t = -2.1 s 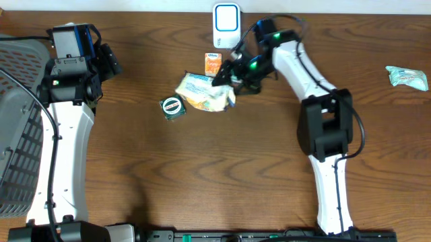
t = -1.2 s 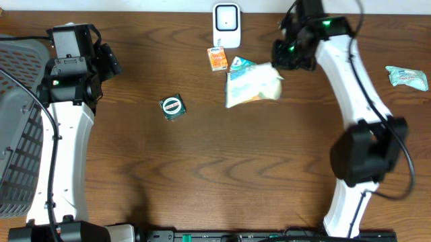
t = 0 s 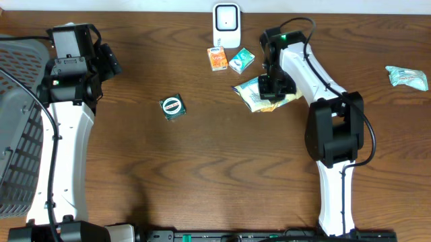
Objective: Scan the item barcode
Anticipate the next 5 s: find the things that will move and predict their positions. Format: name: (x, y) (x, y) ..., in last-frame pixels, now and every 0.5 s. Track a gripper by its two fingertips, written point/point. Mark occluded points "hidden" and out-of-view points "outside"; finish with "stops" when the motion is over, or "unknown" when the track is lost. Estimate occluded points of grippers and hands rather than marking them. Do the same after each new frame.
yellow snack bag: (268, 92) (271, 91) (272, 93) (288, 94) (298, 94) (293, 93) (289, 89) (291, 82) (289, 83) (288, 84) (294, 93)
robot's right gripper: (273, 103)/(273, 103) (284, 66)/(284, 66) (275, 88)/(275, 88) (317, 78)/(317, 78) (299, 80)/(330, 85) (293, 88)/(318, 98) (296, 93)/(296, 93) (321, 62)/(321, 62) (305, 81)/(330, 93) (289, 83)/(304, 92) (299, 83)/(299, 83)

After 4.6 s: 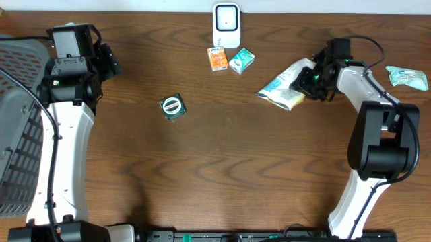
yellow snack bag: (288, 84) (295, 95) (303, 107) (310, 118) (310, 118) (309, 118) (310, 110) (312, 104) (312, 104) (313, 104) (294, 89)
robot's right gripper: (292, 87)/(296, 90) (304, 78)/(304, 78) (301, 81)/(301, 81) (304, 80)/(308, 80) (307, 103)/(341, 112) (295, 122)/(321, 136) (301, 122)/(311, 128) (317, 70)/(325, 73) (284, 94)/(309, 97) (294, 113)/(307, 114) (280, 95)/(280, 95)

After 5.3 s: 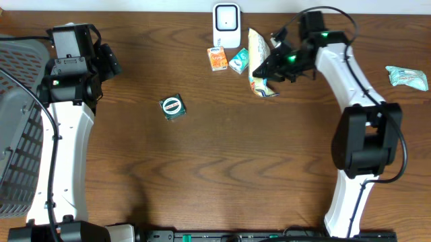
yellow snack bag: (260, 64) (280, 80) (291, 92) (292, 95) (292, 95) (288, 92) (281, 88) (256, 44) (229, 13) (226, 23) (293, 27)
robot's right gripper: (255, 74)/(255, 74) (274, 94)/(274, 94) (309, 94)/(321, 106) (328, 80)/(352, 95) (303, 79)/(329, 92) (283, 85)/(304, 96) (283, 88)/(283, 88) (272, 21)/(272, 21) outside (232, 19)/(232, 19) (248, 20)/(248, 20)

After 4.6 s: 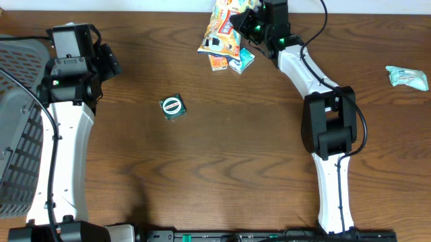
yellow snack bag: (226, 26) (303, 27) (370, 37) (391, 67) stops
teal tissue pack: (242, 61) (242, 61) (242, 61) (242, 61) (242, 61) (242, 61) (241, 61) (242, 61) (263, 48) (247, 51) (232, 61)
mint green packet: (407, 78) (407, 78) (410, 80) (425, 89) stops
robot's right gripper: (232, 19)/(232, 19) (261, 20)/(261, 20) (397, 25)/(403, 40) (364, 22)/(380, 43) (265, 33)/(286, 41) (241, 56)/(257, 64) (238, 59)/(251, 68) (247, 65)/(247, 65) (266, 53)/(266, 53) (256, 56)/(256, 56) (236, 64)/(236, 64)

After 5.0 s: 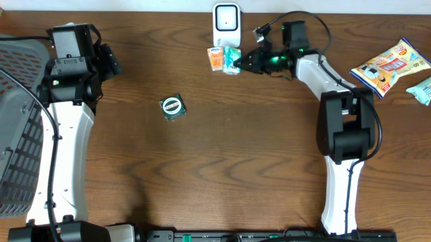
teal tissue pack: (232, 61) hidden hidden hidden hidden hidden (360, 50) stops
orange tissue pack: (218, 58) (218, 58) (218, 58) (218, 58) (218, 58) (218, 58) (218, 58) (217, 59) (217, 59) (215, 60) (227, 50)
robot's right gripper: (236, 64)/(236, 64) (247, 7)/(247, 7) outside (240, 5)/(240, 5) outside (361, 40)/(393, 45) (299, 26)/(322, 32) (218, 44)/(239, 41) (214, 59)/(231, 56) (219, 63)/(219, 63) (230, 47)/(230, 47)

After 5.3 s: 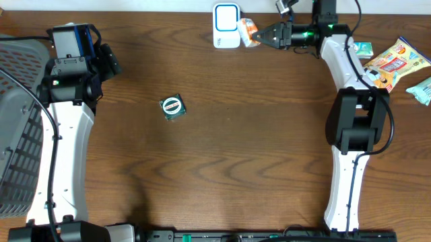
orange tissue pack: (248, 32) (249, 63) (254, 86) (254, 86) (254, 86) hidden hidden (257, 90) (257, 90) (257, 91) (260, 91)
robot's right gripper: (253, 36)/(253, 36) (258, 73)/(265, 77) (264, 71)/(277, 72) (234, 84)/(249, 76) (240, 95)/(254, 88) (249, 93)/(249, 93) (240, 74)/(240, 74) (269, 85)/(273, 88) (273, 73)/(275, 74) (253, 88)/(255, 88) (270, 88)/(270, 88)

